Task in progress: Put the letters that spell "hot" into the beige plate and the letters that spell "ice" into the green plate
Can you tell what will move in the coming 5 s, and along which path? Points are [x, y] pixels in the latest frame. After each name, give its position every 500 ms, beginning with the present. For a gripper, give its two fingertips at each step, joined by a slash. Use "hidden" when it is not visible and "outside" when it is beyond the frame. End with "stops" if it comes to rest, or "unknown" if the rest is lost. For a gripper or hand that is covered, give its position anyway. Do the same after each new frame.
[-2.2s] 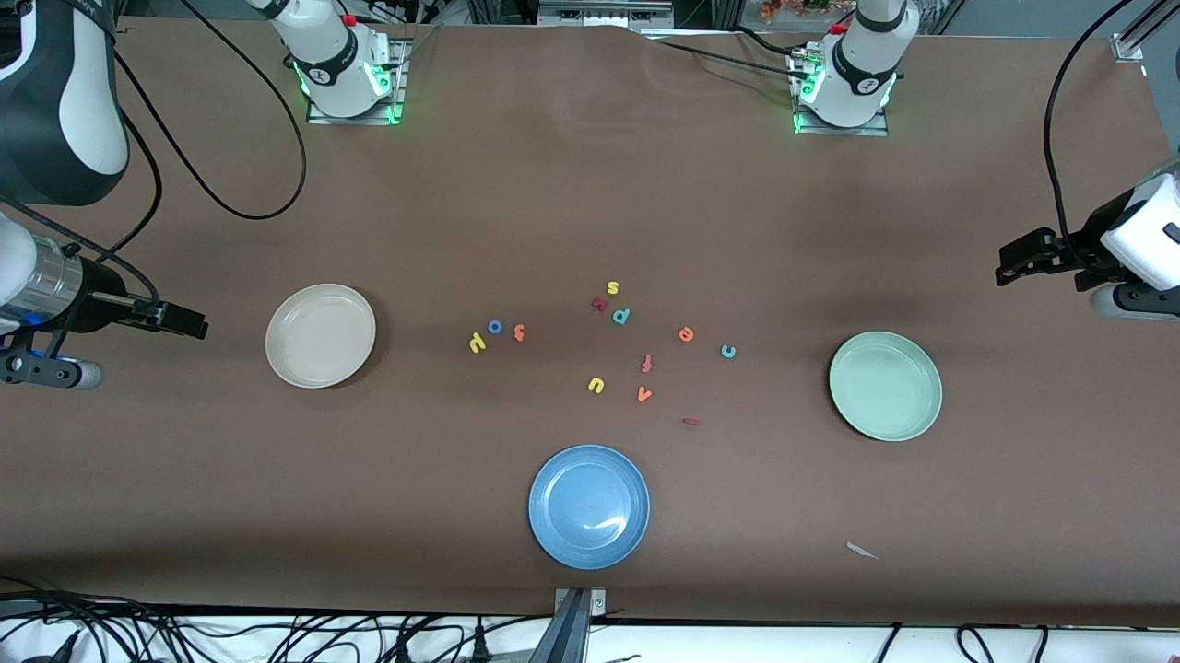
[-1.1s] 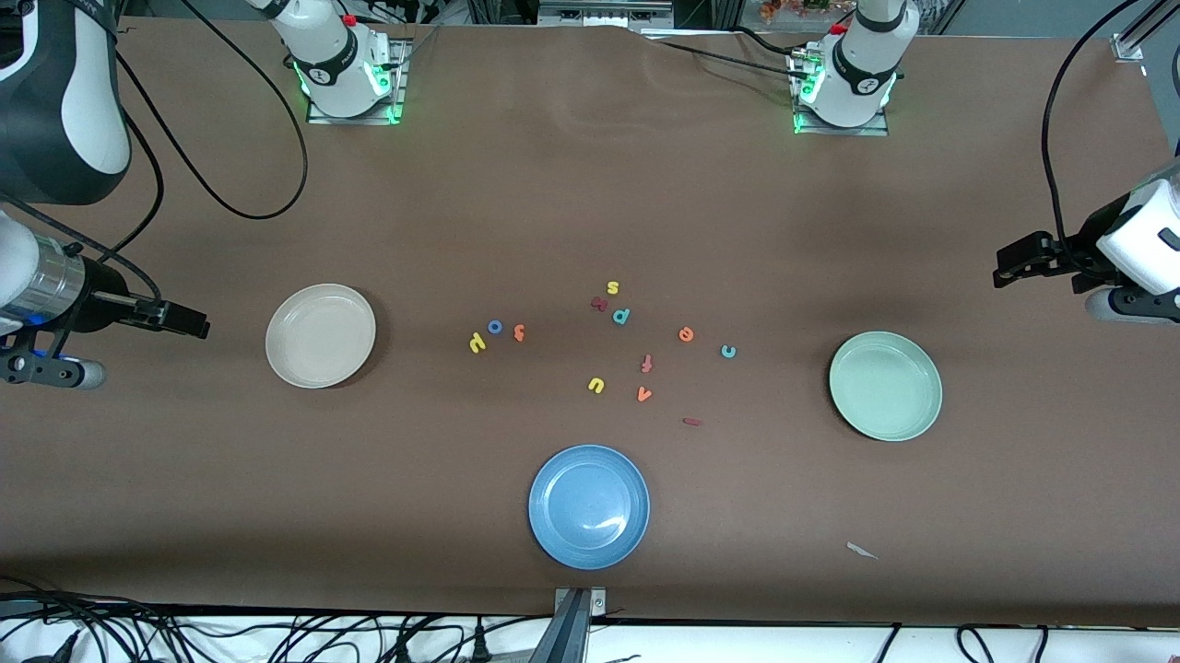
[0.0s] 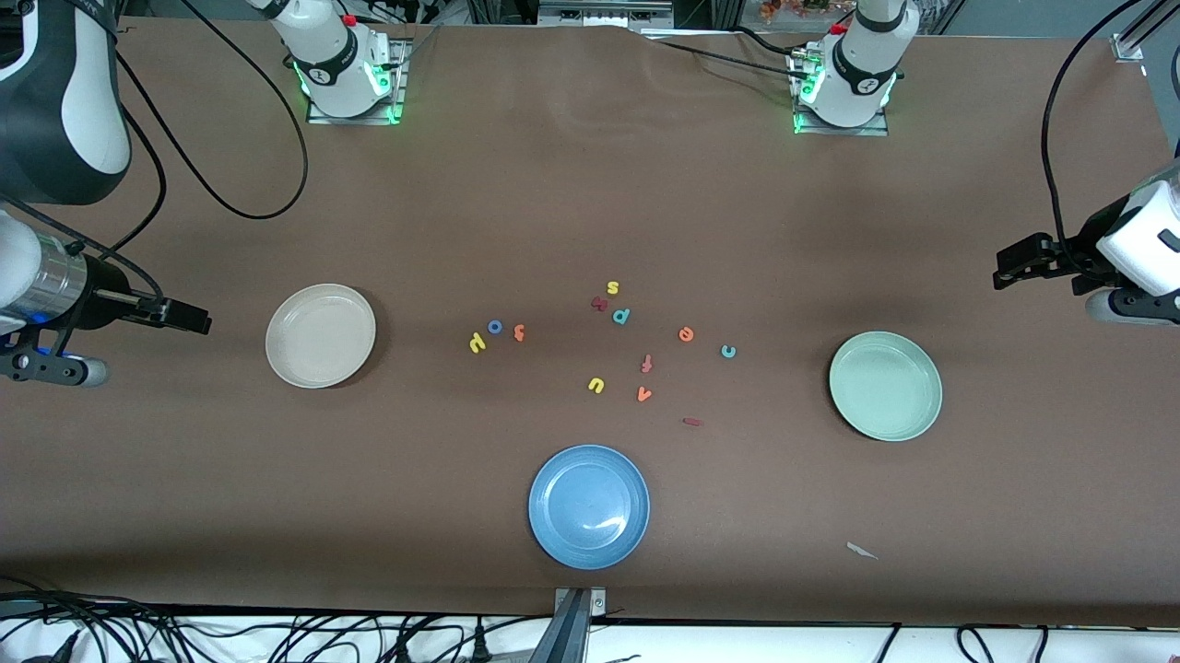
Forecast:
robot's left gripper: [998, 281]/[1070, 287] [997, 282]/[1070, 287] [997, 282]/[1069, 287] [997, 282]/[1069, 287] [997, 282]/[1069, 287] [997, 282]/[1069, 287] [997, 282]/[1069, 287] [997, 282]/[1069, 287] [997, 283]/[1069, 288] [989, 285]/[1061, 291] [968, 288]/[1039, 296]

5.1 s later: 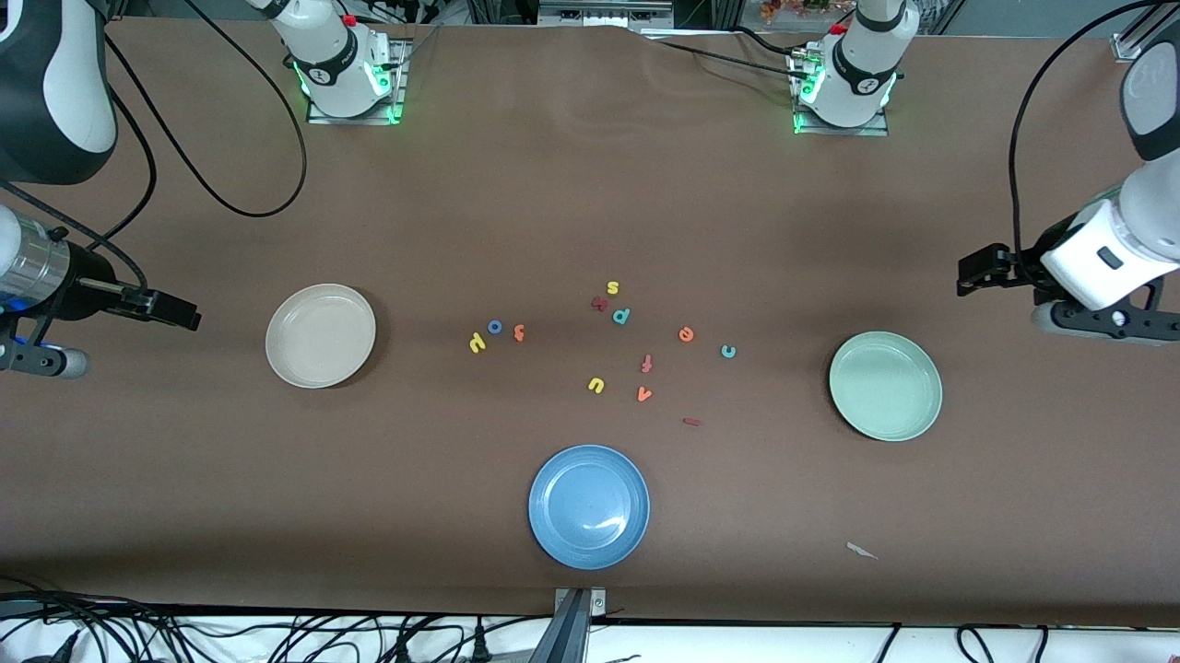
robot's left gripper: [962, 288]/[1033, 297] [914, 299]/[982, 307] [861, 313]/[926, 318] [811, 321]/[872, 325] [766, 331]/[822, 334] [732, 337]/[784, 341] [714, 342]/[762, 348] [710, 342]/[757, 350] [708, 340]/[750, 347] stops
robot's right gripper: [130, 310]/[196, 323] [131, 310]/[197, 323] [137, 310]/[204, 322] [150, 310]/[216, 322] [192, 317]/[258, 325] [276, 334]/[339, 339] [374, 349]/[431, 350] [397, 353]/[451, 351] [417, 350]/[469, 347] [431, 345]/[480, 342] [433, 346]/[482, 342]

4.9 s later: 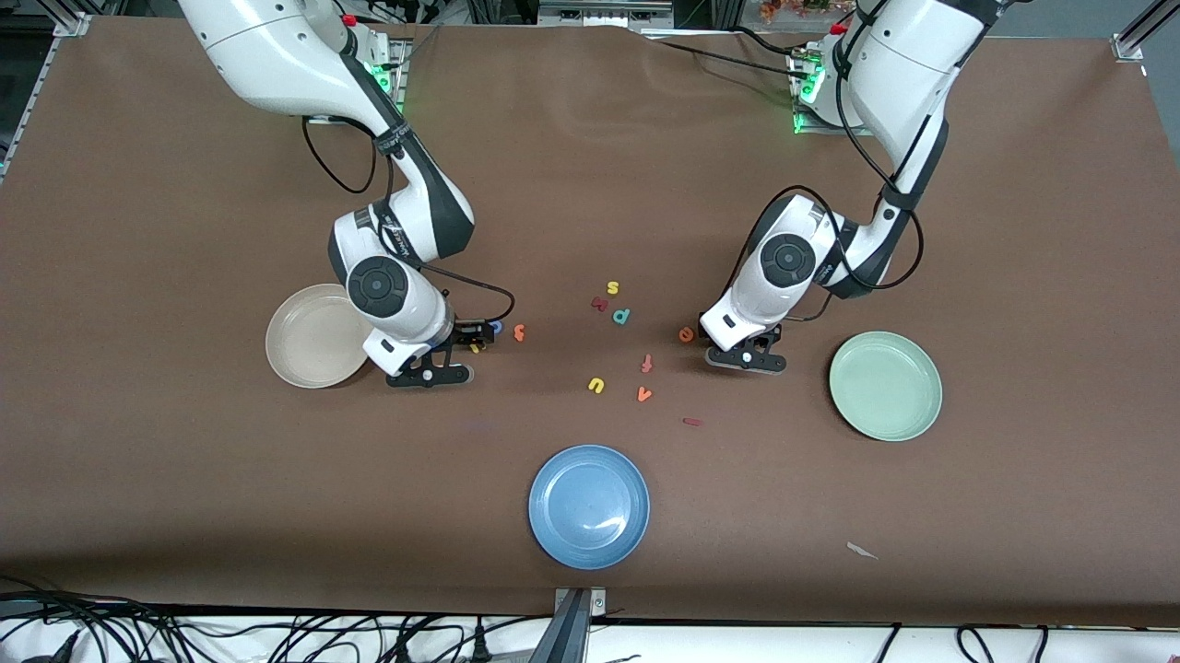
robot's left gripper: [711, 341]/[742, 346] [715, 343]/[738, 346] [718, 344]/[736, 346] [720, 344]/[735, 346] [721, 345]/[735, 346] [721, 345]/[735, 347] [730, 350]/[743, 352] [767, 359]/[781, 361] [822, 368]/[836, 371] [886, 371]/[900, 376] [889, 367]/[926, 381]
robot's right gripper: [433, 345]/[481, 342] [436, 344]/[485, 340] [444, 346]/[489, 342] [461, 344]/[493, 341] [468, 346]/[493, 342] [471, 347]/[495, 344] [471, 347]/[494, 344] [473, 347]/[487, 345] [473, 347]/[487, 345] [440, 345]/[456, 343] [325, 348]/[341, 346]

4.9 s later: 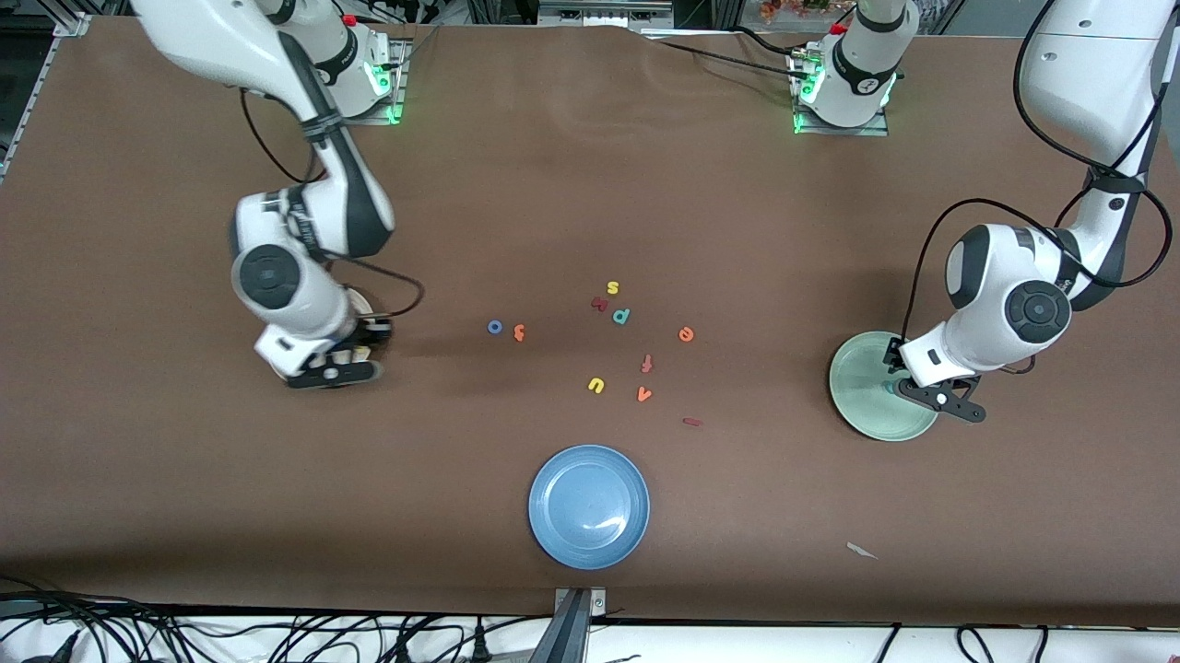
yellow letter h: [361, 352] hidden [297, 339] hidden [297, 339] stops
robot's left gripper: [894, 369]/[922, 379] [870, 365]/[920, 382] [823, 363]/[874, 374] [762, 350]/[812, 354] [705, 336]/[753, 335] [678, 324]/[725, 320] [667, 326]/[708, 322] [673, 332]/[707, 328] [673, 332]/[704, 328] [675, 332]/[699, 329] [677, 332]/[694, 330]
robot's right gripper: [360, 347]/[376, 345] [293, 343]/[310, 341] [285, 340]/[309, 337] [322, 333]/[369, 331] [396, 317]/[443, 322] [456, 321]/[501, 325] [466, 325]/[505, 328] [472, 324]/[504, 327] [478, 326]/[500, 327] [482, 326]/[496, 327] [458, 326]/[472, 327]

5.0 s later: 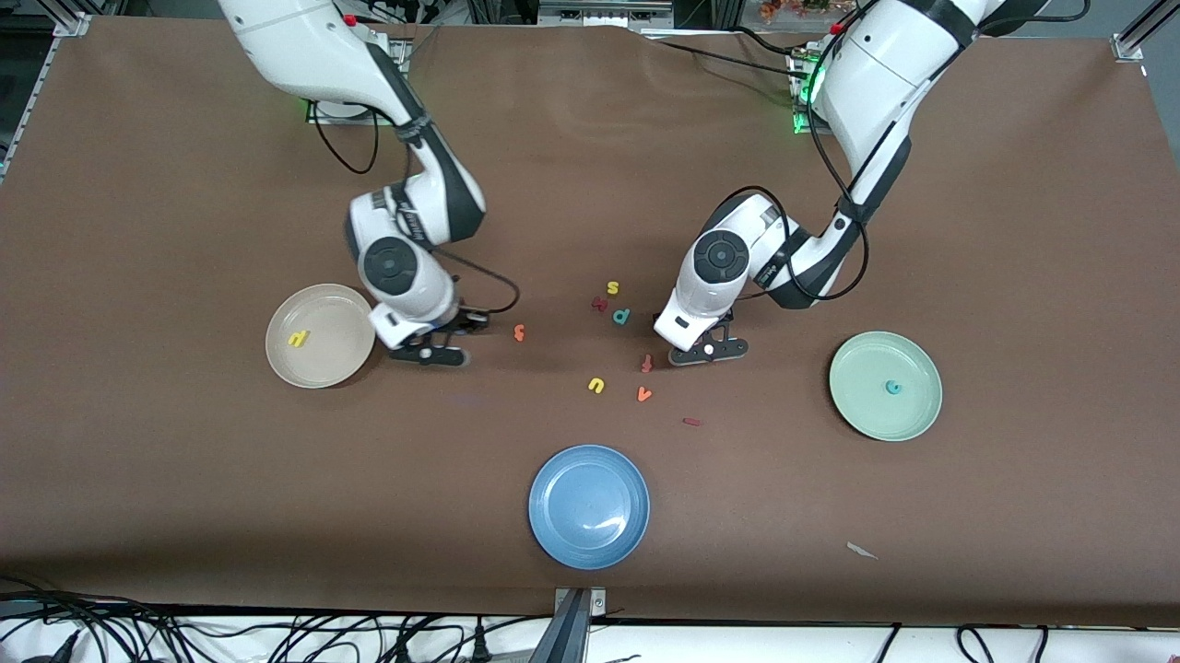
robot's left gripper: [677, 332]/[694, 330] [678, 332]/[693, 330] [681, 338]/[696, 336] [710, 353]/[725, 351] [768, 370]/[784, 370] [836, 382]/[851, 384] [881, 380]/[897, 384] [881, 376]/[921, 387] [844, 374]/[894, 386] [767, 372]/[817, 369] [709, 379]/[751, 354]
robot's right gripper: [458, 326]/[471, 327] [359, 326]/[374, 328] [343, 320]/[358, 321] [343, 318]/[357, 319] [340, 318]/[355, 318] [321, 323]/[335, 323] [309, 326]/[349, 325] [363, 321]/[412, 326] [437, 318]/[484, 327] [482, 314]/[526, 327] [501, 321]/[534, 330]

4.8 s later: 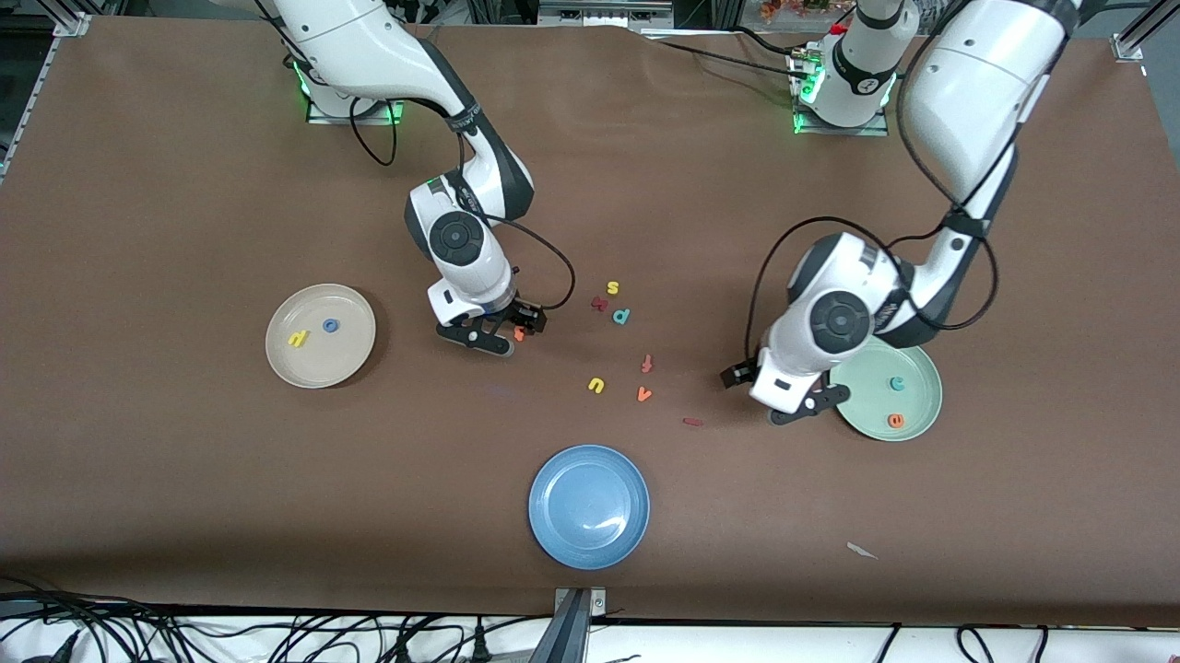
orange letter t: [518, 331] [518, 331] [518, 332] [511, 333] [428, 337] [340, 333] [345, 331] [353, 328] stops
robot's left gripper: [735, 378]/[781, 361] [694, 392]/[726, 357] [691, 422]/[707, 377] [690, 438]/[700, 391] [694, 440]/[702, 394] [688, 436]/[697, 392] [686, 430]/[691, 403] [687, 425]/[690, 411] [688, 422]/[689, 416] [688, 420]/[690, 415] [707, 406]/[710, 402]
robot's right gripper: [494, 317]/[533, 329] [505, 322]/[533, 330] [517, 326]/[526, 328] [511, 326]/[519, 329] [420, 328]/[430, 329] [331, 324]/[340, 324] [340, 318]/[349, 319] [331, 319]/[359, 320] [279, 331]/[334, 335] [203, 311]/[267, 319] [167, 296]/[235, 306]

